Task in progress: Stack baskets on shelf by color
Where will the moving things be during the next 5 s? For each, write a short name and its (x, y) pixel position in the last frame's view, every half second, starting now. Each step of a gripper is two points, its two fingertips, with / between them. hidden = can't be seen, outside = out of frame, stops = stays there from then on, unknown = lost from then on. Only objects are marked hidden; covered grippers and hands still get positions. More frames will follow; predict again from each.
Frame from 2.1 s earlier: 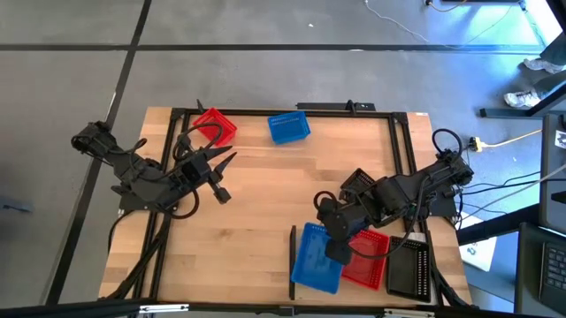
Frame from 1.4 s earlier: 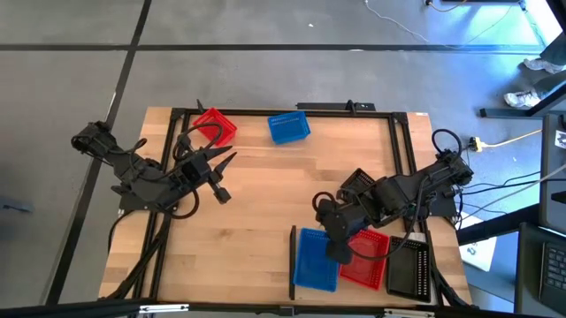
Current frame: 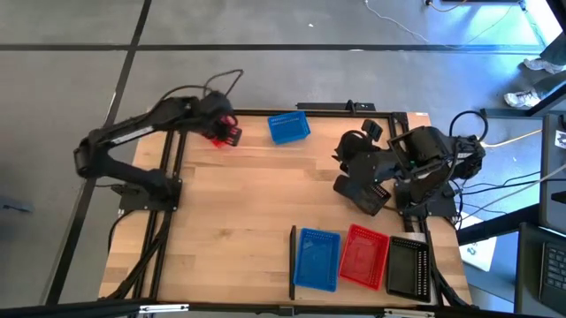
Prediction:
red plastic basket: (215, 127) (215, 127) (214, 127) (214, 127) (215, 128) (216, 128) (219, 108) (232, 103) (250, 115) (258, 126) (258, 129)
robot's left gripper: (225, 132)/(228, 134) (228, 139)/(231, 141) (227, 138)/(230, 140) (226, 135)/(229, 138) (229, 139)/(232, 141) (231, 143)/(231, 143) (228, 120)/(228, 120) (238, 119)/(238, 119) (251, 129)/(251, 129) (256, 139)/(256, 139) (257, 142)/(257, 142)
robot's right gripper: (333, 157)/(336, 151) (336, 143)/(340, 138) (336, 144)/(340, 139) (336, 144)/(339, 139) (336, 144)/(339, 139) (336, 144)/(339, 139) (336, 143)/(340, 138) (343, 108)/(348, 104) (289, 135)/(290, 129) (276, 127)/(278, 121) (277, 121)/(279, 116)

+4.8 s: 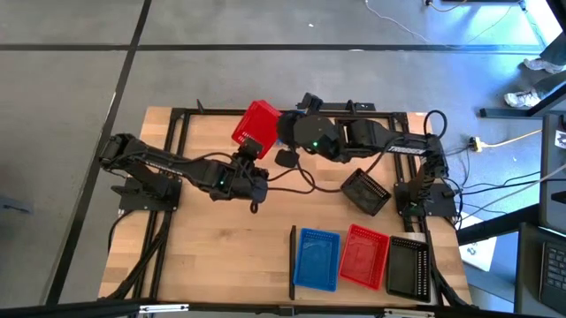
red plastic basket: (258, 129) (259, 130) (260, 132) (262, 132) (263, 131) (264, 131) (264, 132) (264, 134) (266, 137) (277, 148) (308, 171)
robot's left gripper: (257, 141)/(257, 141) (257, 143)/(257, 143) (259, 146)/(259, 146) (265, 150)/(265, 150) (265, 145)/(265, 145) (265, 142)/(264, 143) (267, 148)/(266, 149) (272, 159)/(271, 161) (271, 169)/(270, 172) (252, 169)/(253, 172) (238, 157)/(239, 160)
robot's right gripper: (276, 122)/(279, 117) (280, 119)/(282, 113) (279, 117)/(282, 113) (279, 118)/(279, 118) (279, 117)/(279, 117) (279, 117)/(279, 117) (280, 116)/(280, 116) (281, 115)/(281, 115) (278, 116)/(278, 116) (289, 123)/(289, 123) (320, 150)/(320, 150)

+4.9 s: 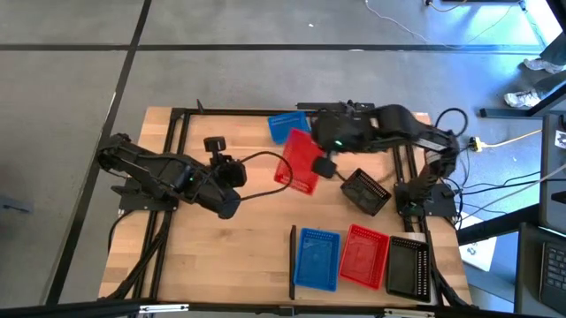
red plastic basket: (301, 162) (337, 209) (363, 234) (371, 237) (370, 250) (367, 253) (366, 256) stops
robot's left gripper: (240, 160)/(241, 163) (233, 146)/(234, 149) (234, 144)/(235, 147) (234, 142)/(235, 145) (245, 152)/(246, 155) (255, 168)/(255, 171) stops
robot's right gripper: (313, 140)/(313, 140) (347, 185)/(347, 185) (367, 210)/(367, 210) (386, 216)/(386, 216) (379, 231)/(379, 231) (377, 236)/(377, 236) (378, 237)/(378, 234) (375, 238)/(377, 231) (372, 238)/(373, 230) (378, 240)/(378, 232) (385, 235)/(386, 230)

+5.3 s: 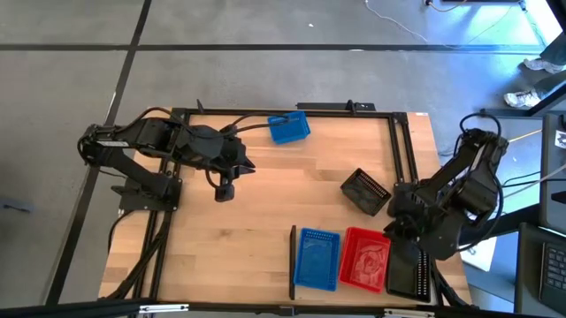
robot's right gripper: (383, 236)/(384, 232) (382, 234)/(383, 229) (388, 249)/(389, 244) (390, 249)/(390, 244) (385, 254)/(385, 249) (382, 251)/(382, 245) (390, 259)/(391, 254) (402, 273)/(402, 268) (396, 263)/(397, 259) (389, 256)/(389, 252) (379, 248)/(379, 243)

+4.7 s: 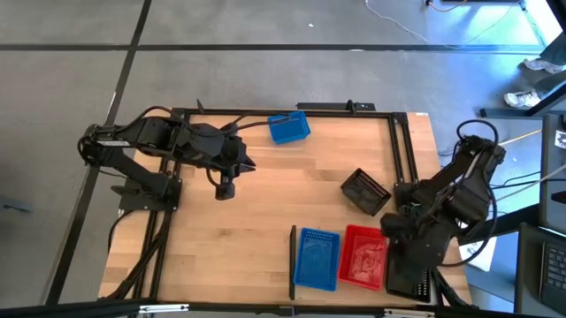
robot's right gripper: (388, 256)/(389, 252) (378, 249)/(378, 245) (375, 245)/(376, 241) (377, 245)/(377, 241) (381, 249)/(381, 245) (400, 260)/(401, 255) (392, 252)/(393, 248) (382, 250)/(383, 245) (381, 250)/(382, 246) (381, 246)/(384, 243) (391, 255)/(394, 253)

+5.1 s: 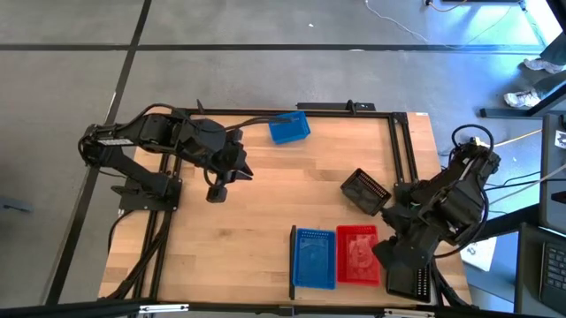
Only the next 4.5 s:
robot's right gripper: (393, 257)/(397, 255) (384, 249)/(388, 248) (379, 247)/(383, 246) (375, 246)/(379, 245) (372, 248)/(377, 247) (374, 249)/(378, 248) (371, 245)/(375, 244) (372, 247)/(377, 246) (376, 249)/(380, 248) (354, 212)/(357, 210)

